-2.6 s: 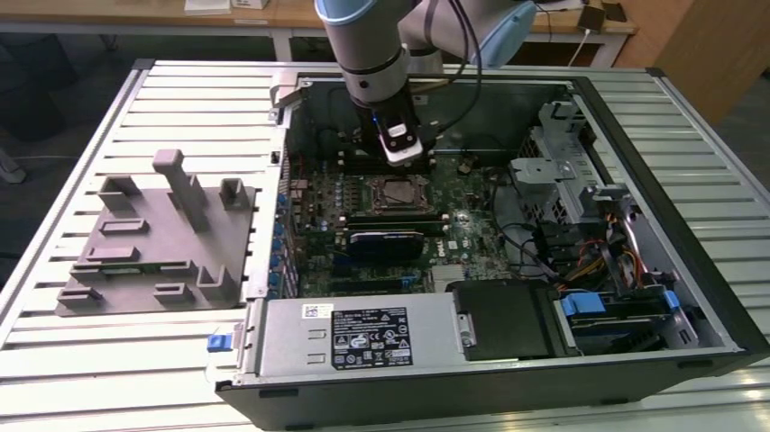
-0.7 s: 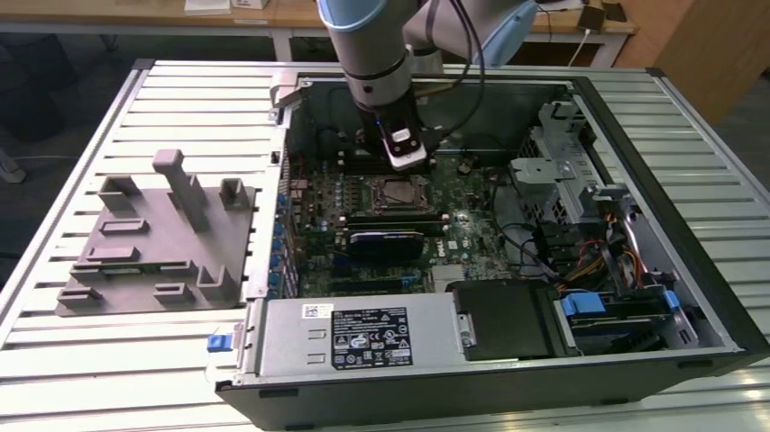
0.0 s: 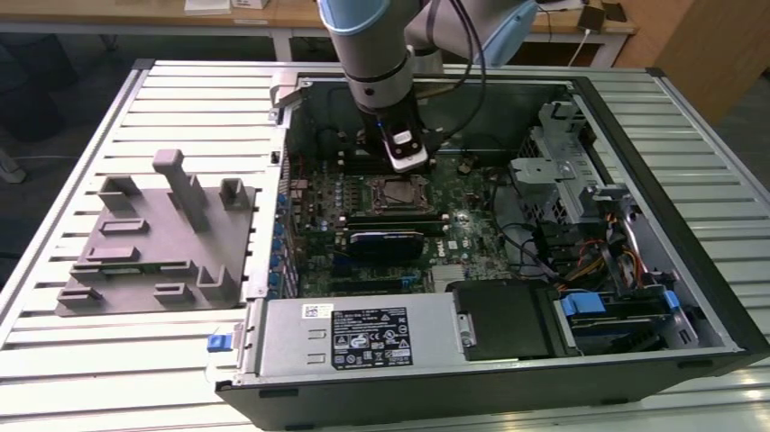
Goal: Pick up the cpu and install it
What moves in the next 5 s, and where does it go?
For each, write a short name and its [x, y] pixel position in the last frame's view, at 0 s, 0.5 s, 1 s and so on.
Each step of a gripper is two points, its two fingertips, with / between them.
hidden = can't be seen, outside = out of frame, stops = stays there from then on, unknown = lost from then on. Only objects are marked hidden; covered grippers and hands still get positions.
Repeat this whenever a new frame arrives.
gripper: [406, 178]/[406, 178] [407, 175]/[406, 175] [408, 168]/[407, 168] [408, 162]/[408, 162] [408, 163]/[408, 163] [404, 165]/[404, 165] [402, 169]/[401, 169] [400, 174]/[399, 173] [398, 178]/[398, 178] stops

